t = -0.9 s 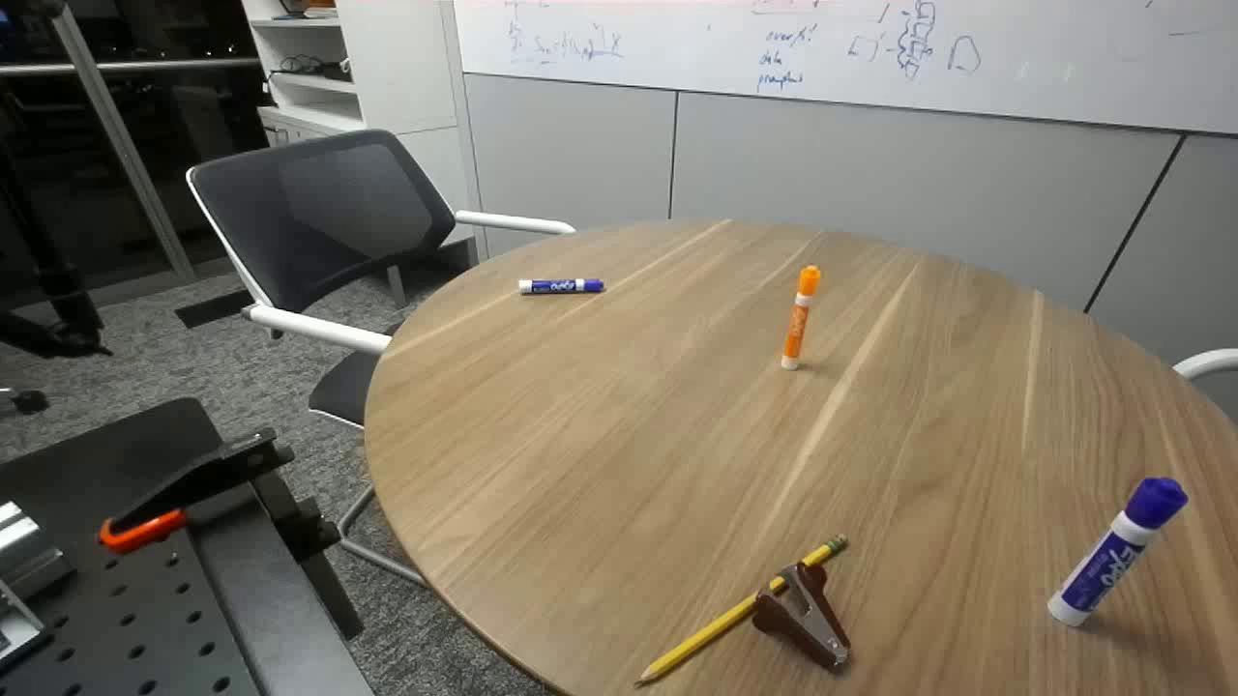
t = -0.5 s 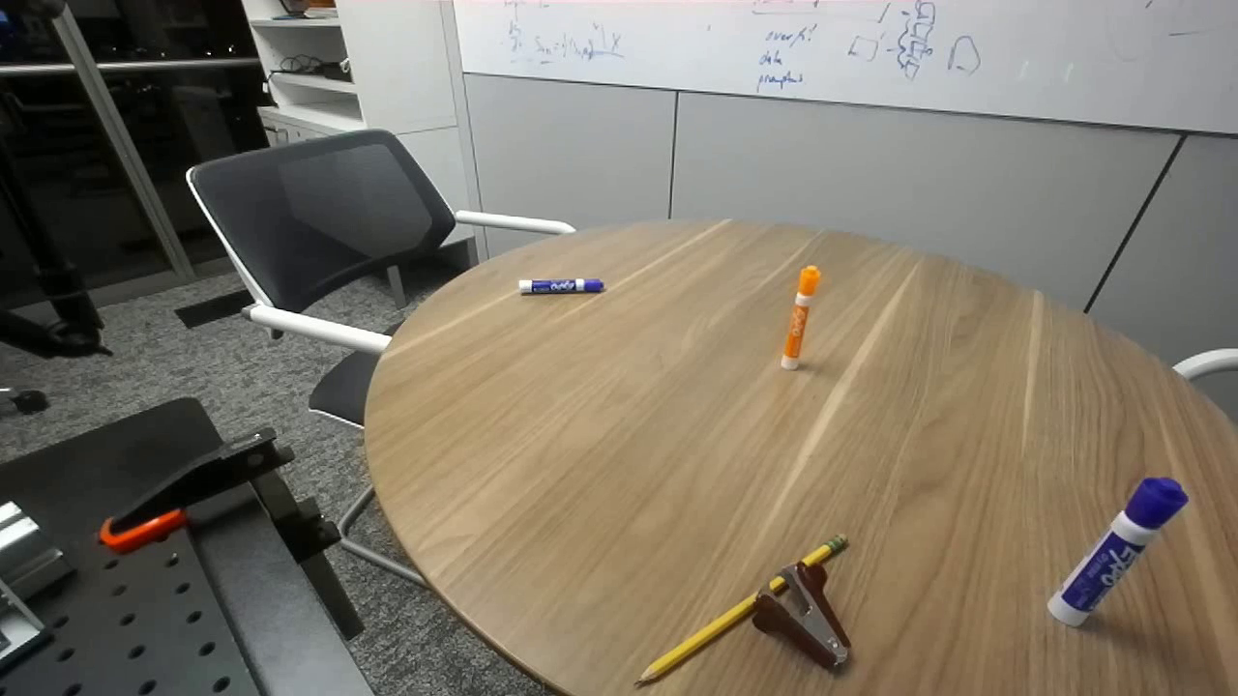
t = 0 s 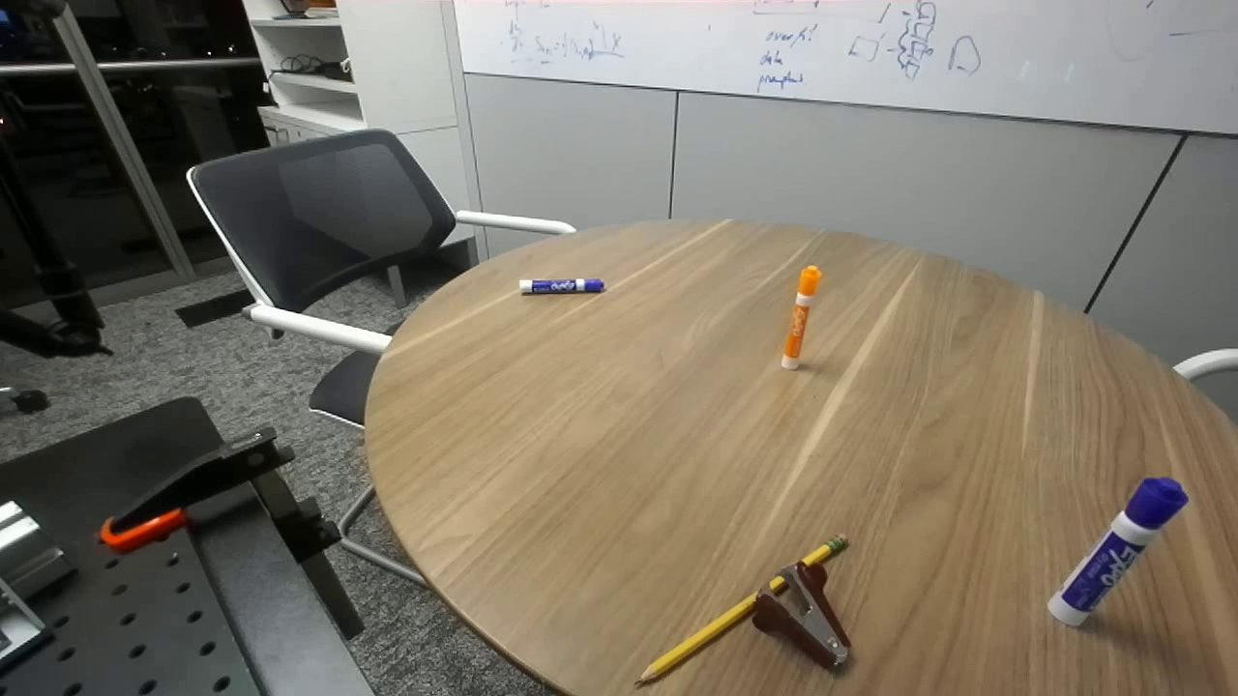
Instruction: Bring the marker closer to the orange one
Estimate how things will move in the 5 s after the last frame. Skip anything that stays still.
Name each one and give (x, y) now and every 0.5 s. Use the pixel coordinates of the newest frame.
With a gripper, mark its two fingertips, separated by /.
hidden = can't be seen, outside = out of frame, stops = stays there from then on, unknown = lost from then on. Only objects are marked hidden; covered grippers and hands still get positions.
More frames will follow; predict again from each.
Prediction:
purple Expo marker: (561, 286) (561, 286) (561, 286) (561, 286) (561, 286) (561, 286) (562, 289) (566, 296) (564, 273) (570, 263) (597, 302)
gripper: outside outside/(383, 22) (527, 173)/(484, 165) (538, 222)/(514, 208) (557, 265)/(543, 244) (556, 303)/(546, 281) (554, 310)/(544, 287) (554, 312)/(547, 297) (543, 293)/(541, 289) (557, 263)/(554, 260) (582, 319)/(576, 316)

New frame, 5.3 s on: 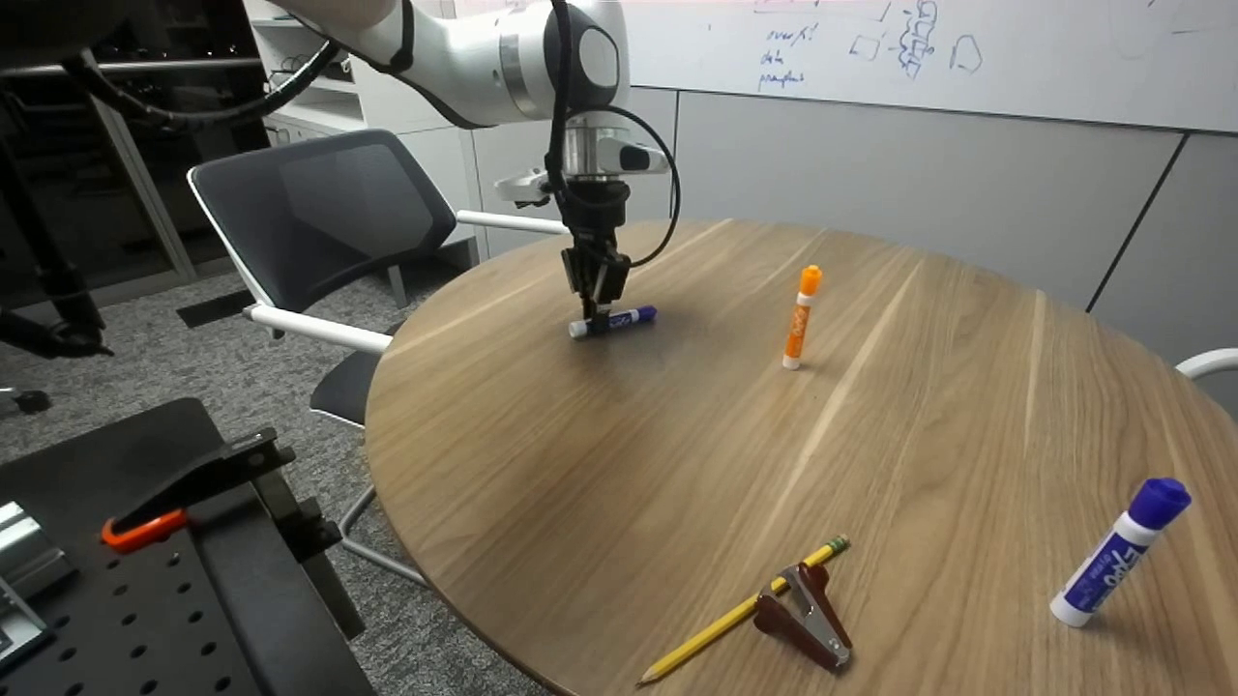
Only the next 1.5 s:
purple Expo marker: (611, 321) (637, 337) (650, 350) (661, 360)
gripper: (599, 331)/(593, 329) (625, 348)/(617, 345) (658, 385)/(625, 371) (676, 396)/(626, 377)

